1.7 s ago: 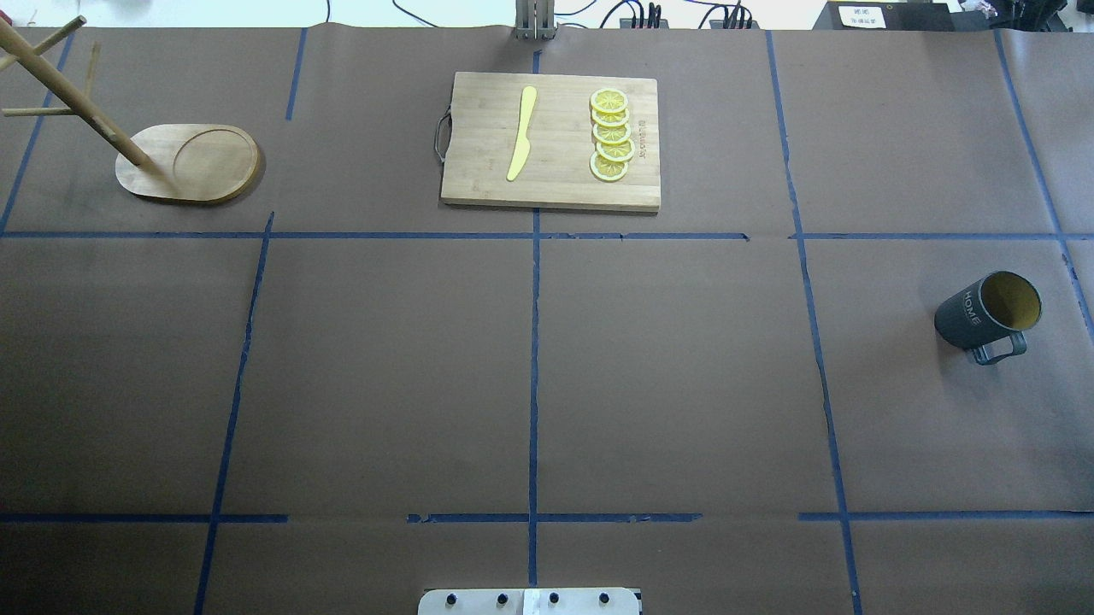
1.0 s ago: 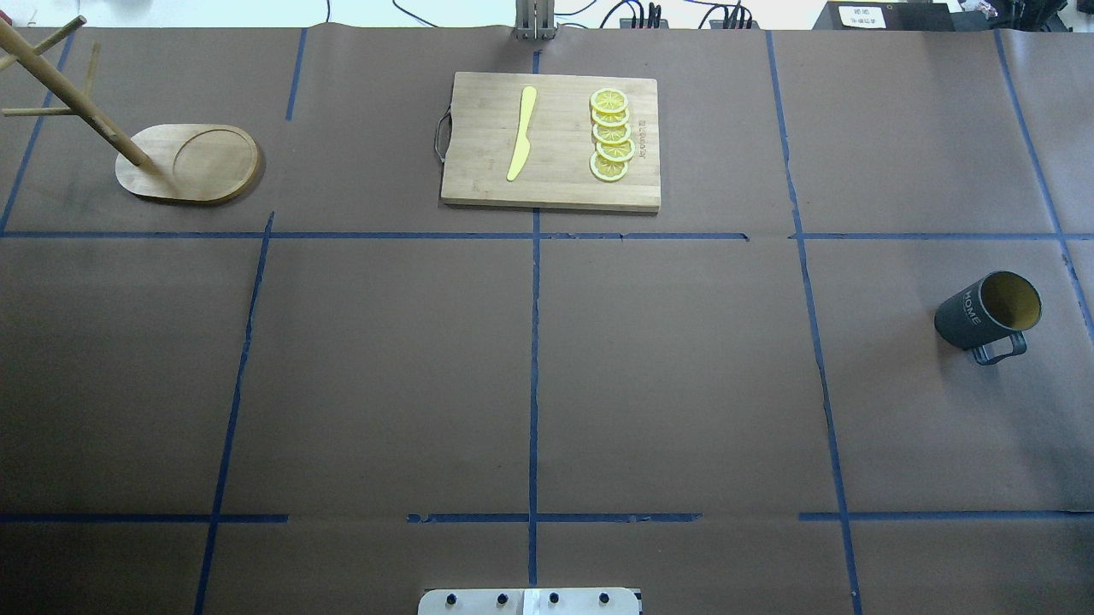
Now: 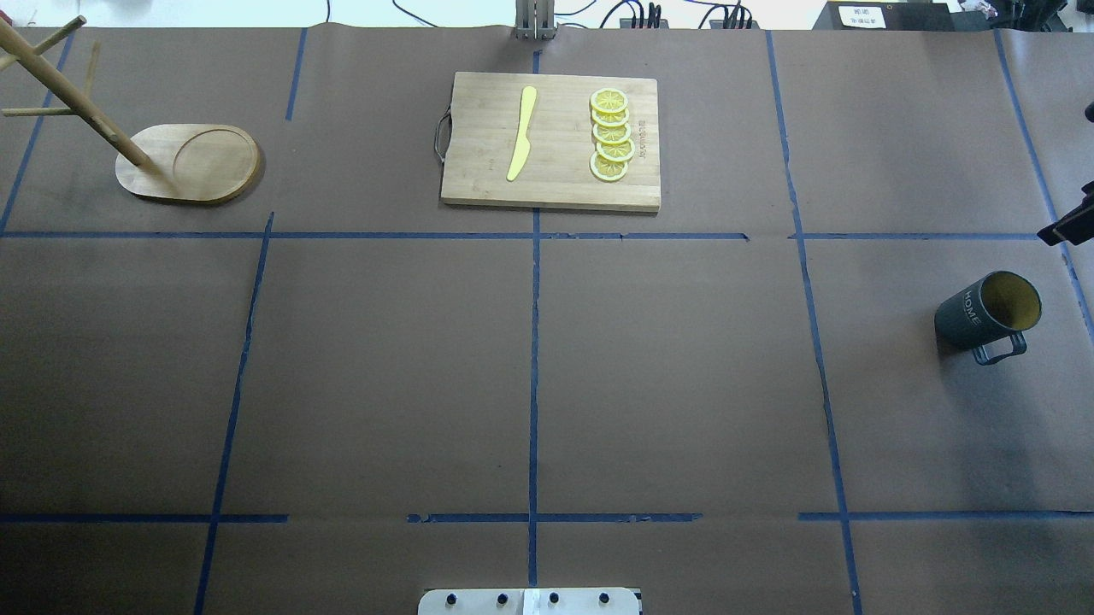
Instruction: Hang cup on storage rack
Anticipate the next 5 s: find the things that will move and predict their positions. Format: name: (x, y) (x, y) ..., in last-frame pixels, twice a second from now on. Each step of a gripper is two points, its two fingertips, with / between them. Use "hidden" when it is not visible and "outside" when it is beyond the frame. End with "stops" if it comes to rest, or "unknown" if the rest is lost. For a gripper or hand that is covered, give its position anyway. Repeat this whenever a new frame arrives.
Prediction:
dark teal mug: (988, 314) (988, 314) (988, 314) (988, 314) (987, 314) (976, 307) (943, 284) (870, 265) (738, 285) (642, 308) (586, 321)
robot's right gripper: (1044, 240)/(1084, 198) (1021, 268)/(1057, 224) (1011, 296)/(1045, 255) (1000, 309)/(1032, 267) (995, 311)/(1020, 281) (996, 290)/(997, 289) (977, 273)/(980, 272) (902, 266)/(905, 266) (762, 290)/(765, 291) (644, 319)/(647, 320) (572, 328)/(575, 329)

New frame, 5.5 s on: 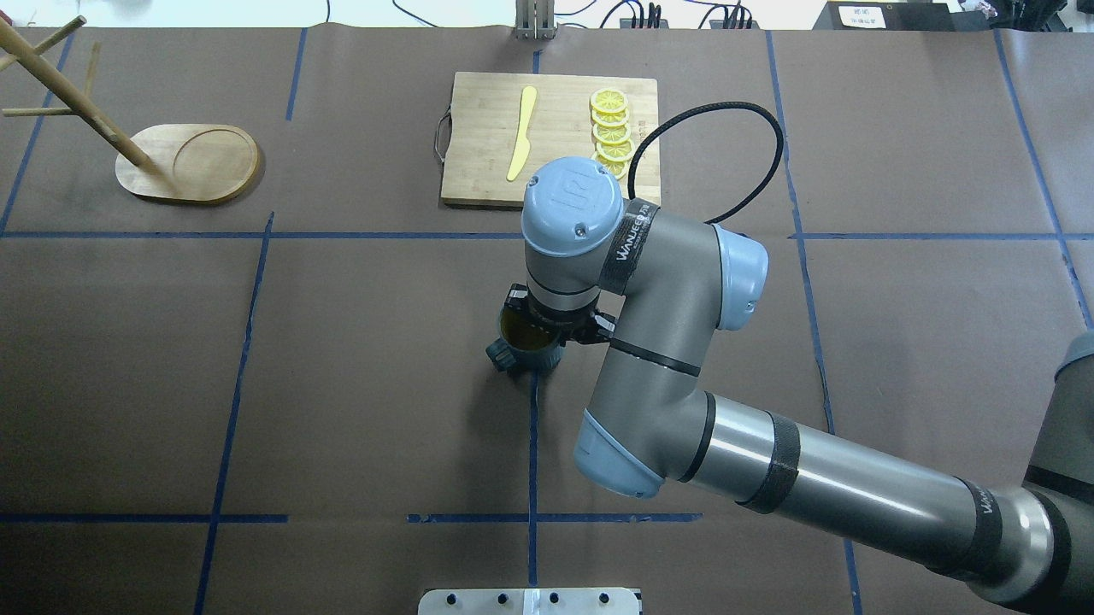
robot's left gripper: outside outside outside outside outside outside outside outside outside (106, 237)/(126, 293) (247, 272)/(275, 330)
robot's right gripper: (555, 337)/(562, 339) (537, 320)/(578, 334) (568, 267)/(639, 286) (717, 229)/(790, 231) (910, 208)/(981, 195) outside outside outside outside outside outside

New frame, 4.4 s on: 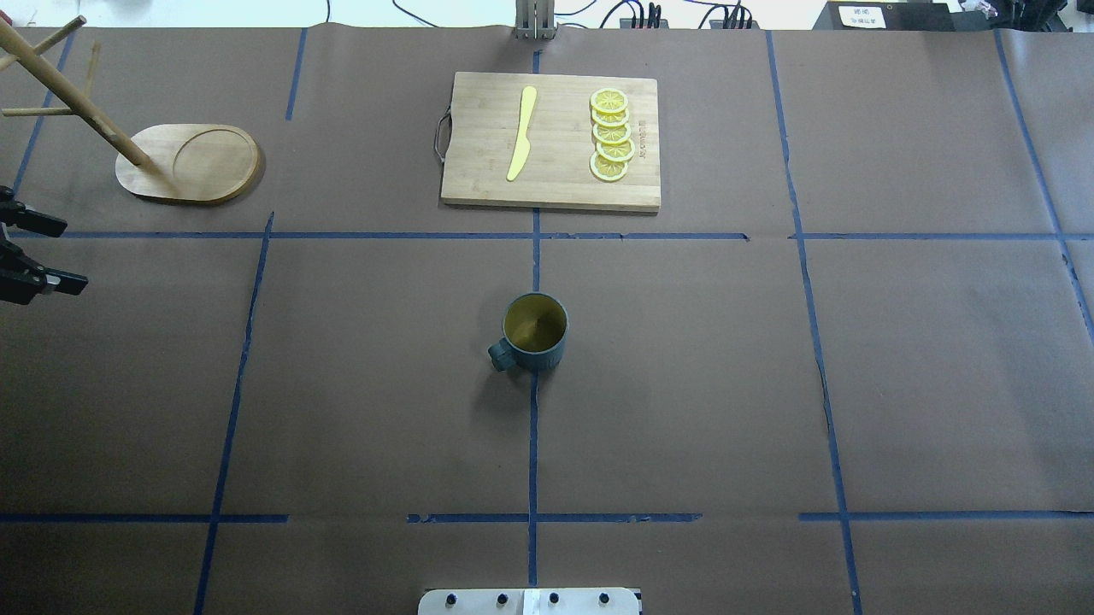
dark teal mug: (532, 333) (532, 333) (532, 333) (532, 333) (532, 333) (536, 331) (542, 329) (545, 318) (550, 283) hidden hidden
robot's left gripper: (69, 235)/(89, 287) (204, 259)/(230, 317) (353, 315)/(386, 370) (439, 343)/(476, 395) (480, 343)/(517, 393) (493, 343)/(524, 385) (509, 352)/(519, 365) (513, 347)/(523, 358) (523, 326)/(535, 332) (528, 247)/(536, 241) (453, 96)/(450, 77)

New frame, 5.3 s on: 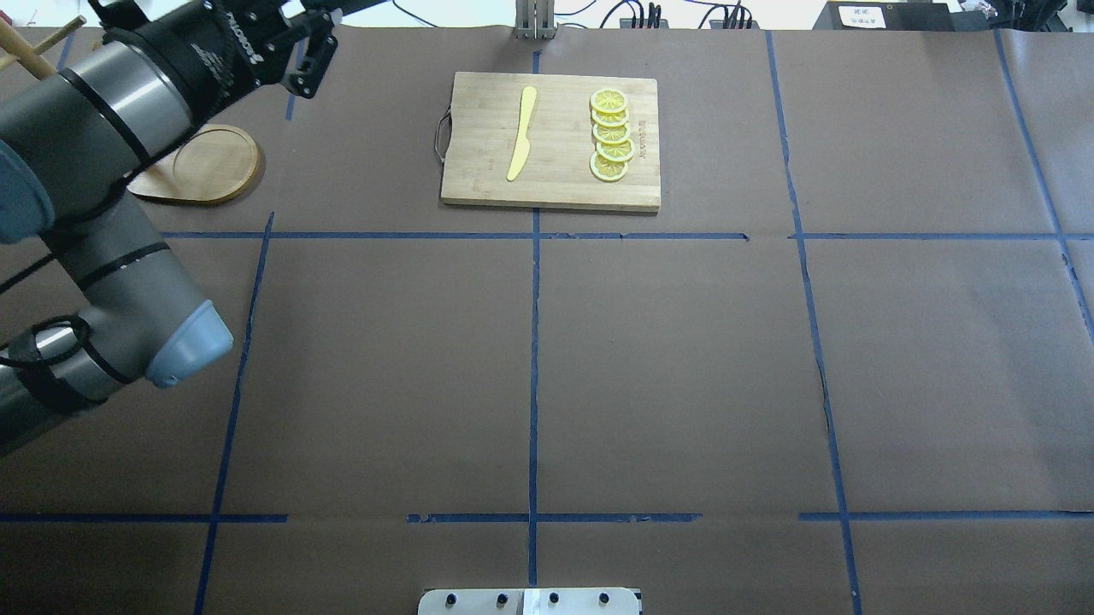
dark teal mug: hidden hidden hidden (120, 2) (110, 6) (100, 15) (91, 25) (82, 34) (84, 39) (85, 45) (85, 48)
robot's left gripper: outside outside outside outside outside (95, 15)/outside (86, 33)/(71, 17) (79, 45)/(64, 30) (81, 53)/(66, 37) (85, 60)/(61, 34) (80, 90)/(19, 27)

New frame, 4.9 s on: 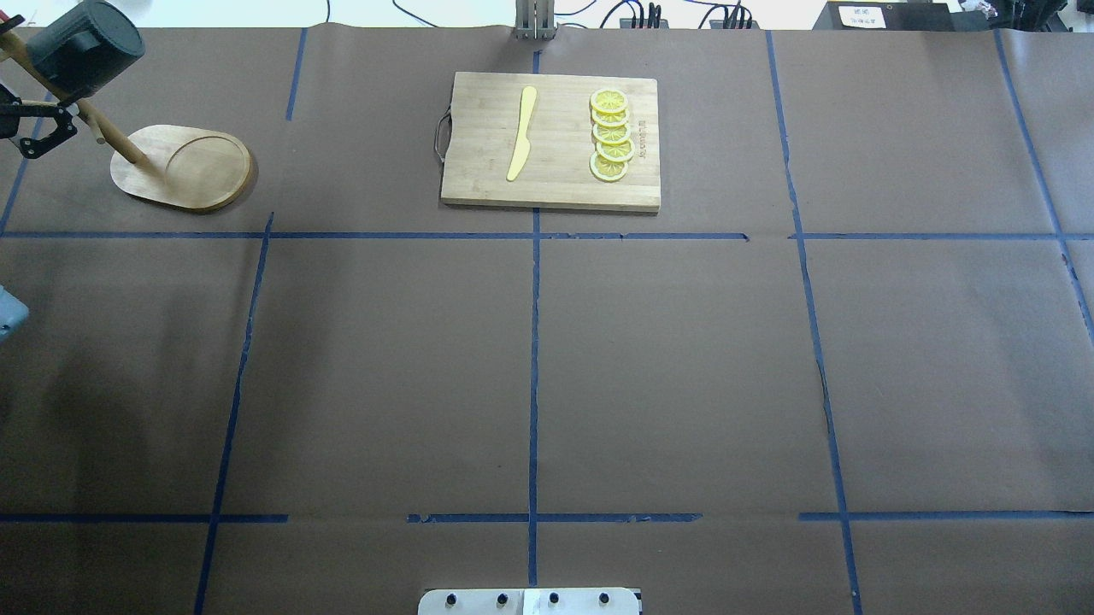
robot's left gripper: (85, 86)/(26, 24) (25, 124)/outside outside (0, 213)/outside outside outside outside outside outside outside outside

